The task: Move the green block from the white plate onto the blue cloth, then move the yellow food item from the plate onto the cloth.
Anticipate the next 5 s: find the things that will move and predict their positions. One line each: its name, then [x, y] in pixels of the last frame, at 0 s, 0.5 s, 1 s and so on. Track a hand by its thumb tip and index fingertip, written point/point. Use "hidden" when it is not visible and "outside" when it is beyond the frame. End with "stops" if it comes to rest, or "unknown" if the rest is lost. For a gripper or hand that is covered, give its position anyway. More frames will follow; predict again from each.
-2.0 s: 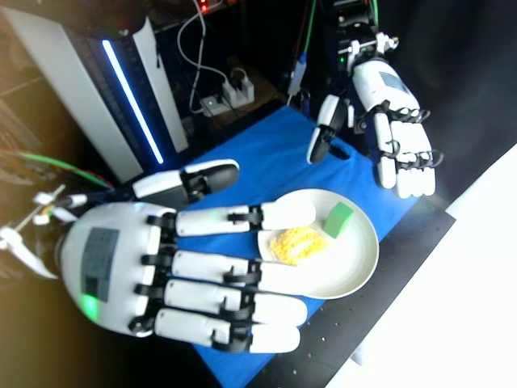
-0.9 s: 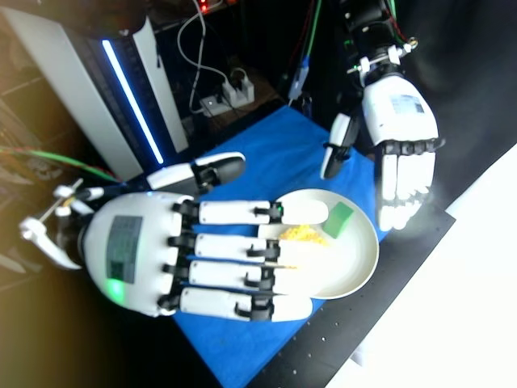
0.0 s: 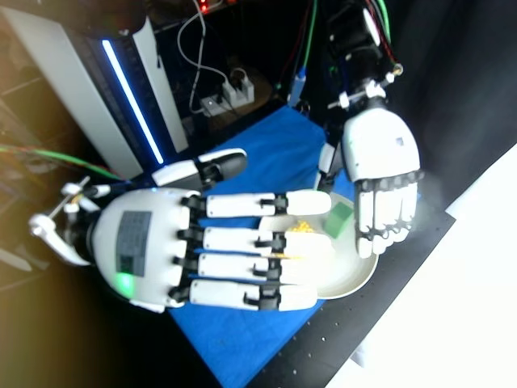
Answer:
green block: [338, 220] [338, 220] [338, 219] [338, 217] [343, 208] [337, 185] [330, 162] [318, 158] stops
left robot hand: [246, 159]/[330, 202] [246, 160]/[330, 203] [247, 160]/[331, 200] [246, 158]/[332, 200] [246, 160]/[331, 205] [247, 157]/[331, 202] [248, 155]/[331, 200] [248, 154]/[331, 198] [249, 153]/[333, 196] [248, 152]/[333, 195] [254, 156]/[341, 198]
right robot hand: [321, 196]/[364, 256] [315, 202]/[355, 261] [324, 206]/[340, 235] [327, 207]/[339, 231] [330, 199]/[345, 224] [325, 176]/[334, 195] [320, 154]/[322, 167] [309, 151]/[311, 163] [306, 151]/[308, 165] [300, 150]/[304, 176] [297, 144]/[314, 184]

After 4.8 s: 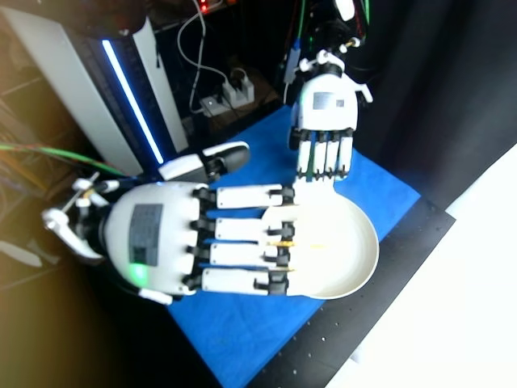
yellow food item: [297, 245] [297, 245] [297, 245] [297, 245] hidden hidden [297, 258] [296, 261] [304, 236] [273, 212] [248, 212]
left robot hand: [249, 151]/[334, 193] [264, 167]/[358, 211] [283, 184]/[382, 229] [293, 201]/[387, 238] [293, 214]/[374, 238] [297, 223]/[367, 238] [299, 229]/[353, 239] [297, 232]/[322, 238] [306, 207]/[330, 213] [276, 179]/[299, 185] [249, 180]/[268, 186]
right robot hand: [293, 148]/[300, 190] [307, 134]/[348, 170] [326, 128]/[403, 160] [349, 134]/[452, 163] [353, 133]/[466, 161] [353, 133]/[466, 161] [351, 135]/[459, 163] [351, 135]/[456, 166] [348, 141]/[439, 174] [338, 143]/[427, 182] [336, 145]/[423, 184]

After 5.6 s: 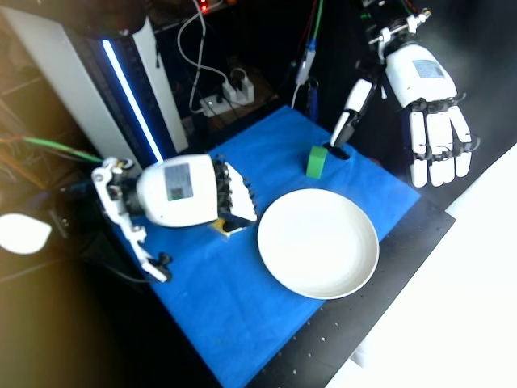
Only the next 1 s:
left robot hand: [220, 184]/[235, 191] [209, 153]/[257, 161] [198, 122]/[279, 132]
right robot hand: [334, 146]/[419, 186] [326, 137]/[419, 175] [318, 127]/[418, 165]

